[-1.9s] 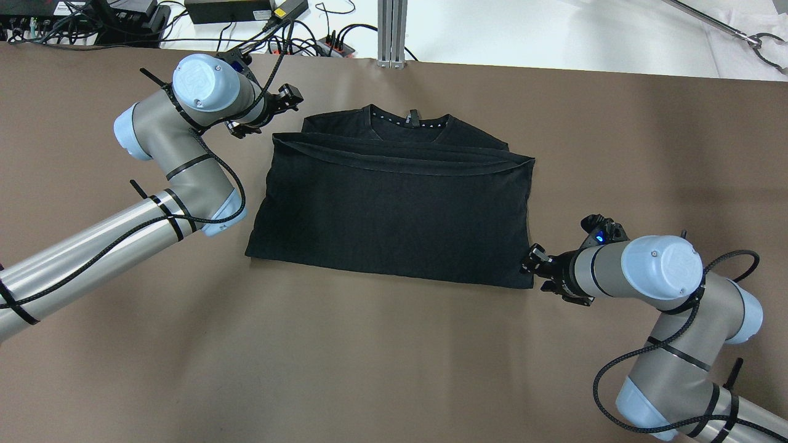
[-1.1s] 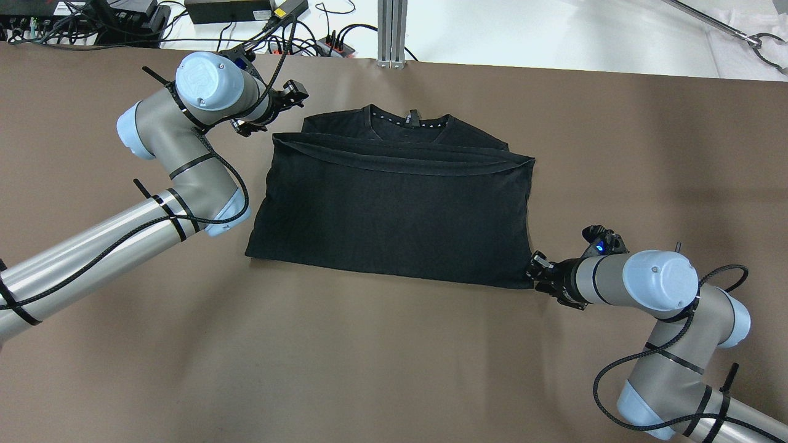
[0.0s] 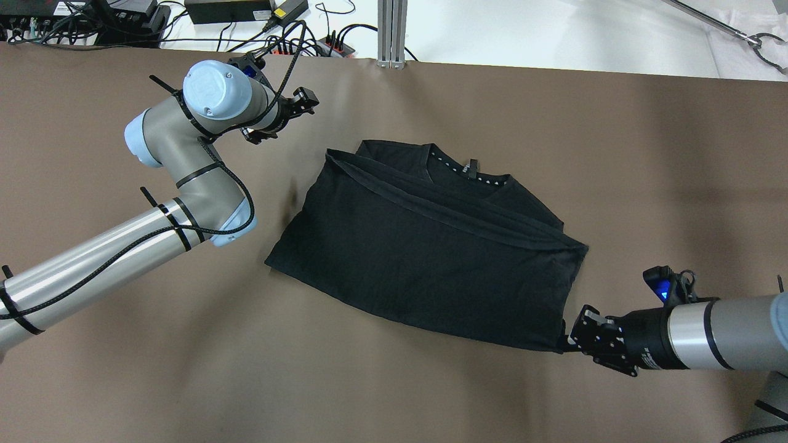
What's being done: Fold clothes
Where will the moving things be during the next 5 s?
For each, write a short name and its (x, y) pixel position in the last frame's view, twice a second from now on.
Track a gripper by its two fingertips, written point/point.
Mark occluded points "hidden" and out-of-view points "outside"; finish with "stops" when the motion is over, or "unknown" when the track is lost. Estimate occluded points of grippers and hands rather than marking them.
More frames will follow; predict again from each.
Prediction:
black T-shirt: (431, 247) (445, 283) (446, 314) (446, 314) (446, 314) (446, 313) (447, 313) (447, 313) (426, 297) (400, 270) (396, 255)
robot's left gripper: (278, 134)/(312, 112) (305, 157)/(341, 136) (280, 210)/(316, 190) (260, 265)/(296, 246) (265, 281)/(298, 266) (275, 278)/(294, 269) (281, 267)/(286, 264) (285, 259)/(287, 258) (274, 214)/(277, 213) (305, 126)/(307, 125) (351, 90)/(354, 88)
robot's right gripper: (559, 346)/(560, 346) outside outside (474, 423)/outside (475, 417)/outside (476, 416)/outside (480, 417)/outside (485, 417)/outside (484, 391)/(516, 423) (462, 338)/(494, 368) (443, 310)/(476, 342)

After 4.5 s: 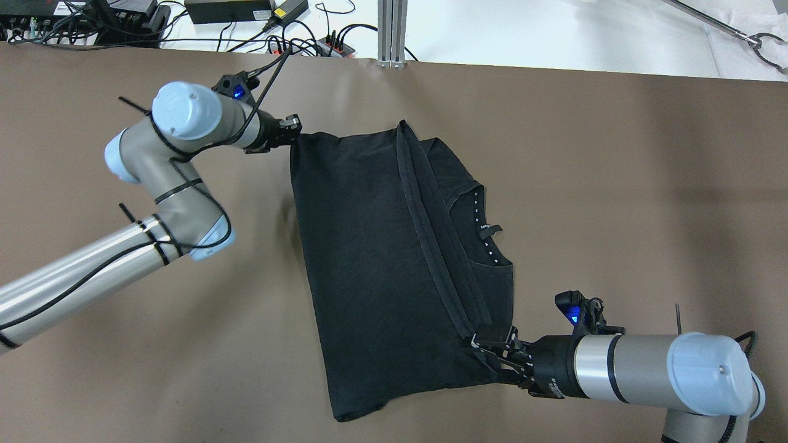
black T-shirt: (398, 267) (396, 254) (395, 241) (394, 236) (394, 236) (394, 236) (394, 236) (394, 236) (394, 236) (418, 257) (430, 269)
robot's left gripper: (311, 120)/(313, 118) (351, 89)/(355, 87) (336, 97)/(365, 85) (320, 102)/(357, 86) (319, 105)/(356, 88) (316, 107)/(352, 91) (313, 109)/(350, 92) (307, 113)/(343, 96) stops
robot's right gripper: (461, 334)/(493, 365) (442, 308)/(475, 340) (401, 277)/(438, 310) (389, 312)/(417, 318) (412, 344)/(426, 340) (424, 344)/(434, 340) (429, 336)/(440, 330) (436, 332)/(436, 332) (467, 323)/(468, 323) (509, 368)/(509, 368) (498, 368)/(509, 366)

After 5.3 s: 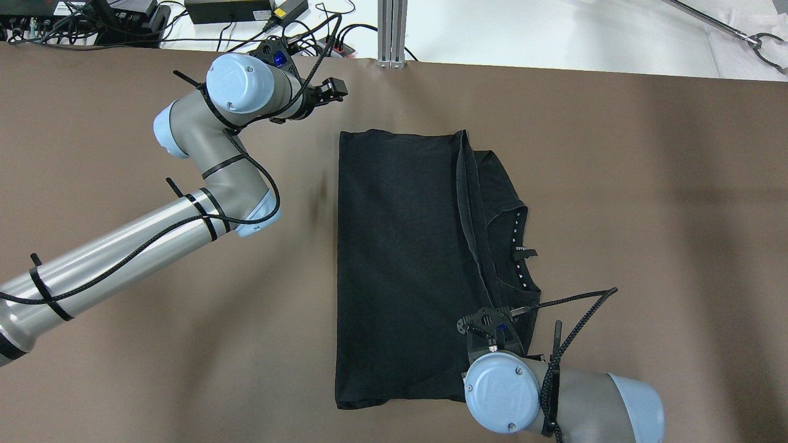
robot's right gripper: (486, 350)/(520, 345) (459, 299)/(502, 290) (467, 261)/(507, 251) (486, 241)/(525, 230) (525, 229)/(565, 216) (500, 223)/(542, 216) (473, 266)/(513, 286) (522, 309)/(554, 335) (524, 325)/(550, 348) (523, 331)/(547, 353) (520, 337)/(541, 356)

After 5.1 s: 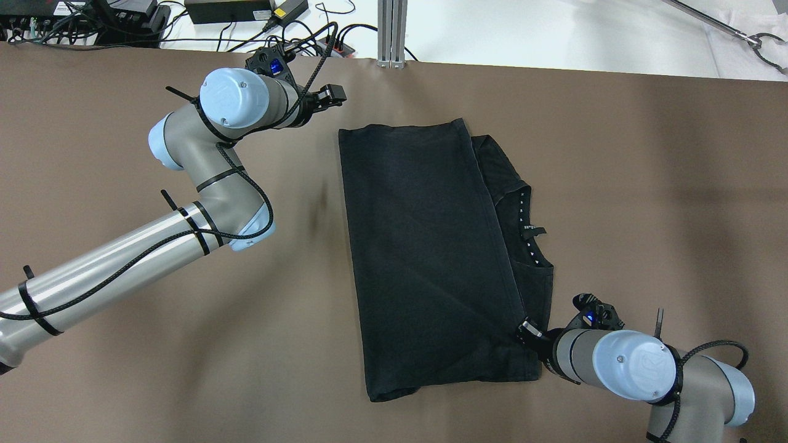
black T-shirt: (441, 262) (443, 264) (441, 265) (422, 265) stops
robot's left gripper: (303, 118)/(339, 102) (305, 119)/(341, 104) (297, 134)/(333, 118) (271, 209)/(305, 189) (292, 331)/(324, 308) (304, 400)/(327, 385) (306, 400)/(323, 389) (304, 394)/(321, 384) (304, 386)/(319, 376) (309, 381)/(321, 373) (320, 375)/(321, 375)
robot's right gripper: (522, 338)/(538, 353) (525, 342)/(529, 346) (516, 342)/(518, 345) (469, 360)/(471, 361) (471, 363)/(473, 364) stops

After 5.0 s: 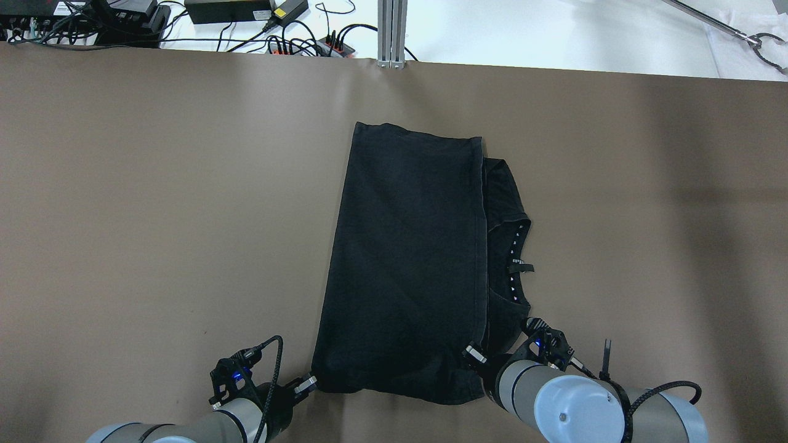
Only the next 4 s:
black T-shirt: (420, 265) (421, 264) (426, 255) (428, 226) (433, 204) (432, 199) stops
robot's left gripper: (320, 375)/(321, 374) (325, 360)/(326, 359) (322, 268)/(323, 267) (350, 165)/(351, 164) (358, 126)/(359, 125) (340, 105)/(356, 90) (331, 101)/(365, 76) (243, 81)/(286, 85) (47, 57)/(97, 81)
robot's right gripper: (475, 363)/(477, 365) (482, 363)/(483, 364) (493, 294)/(494, 296) (492, 201)/(493, 203) (496, 165)/(498, 167) (493, 109)/(518, 128) (497, 105)/(530, 126) (568, 131)/(607, 123) (715, 115)/(758, 95)

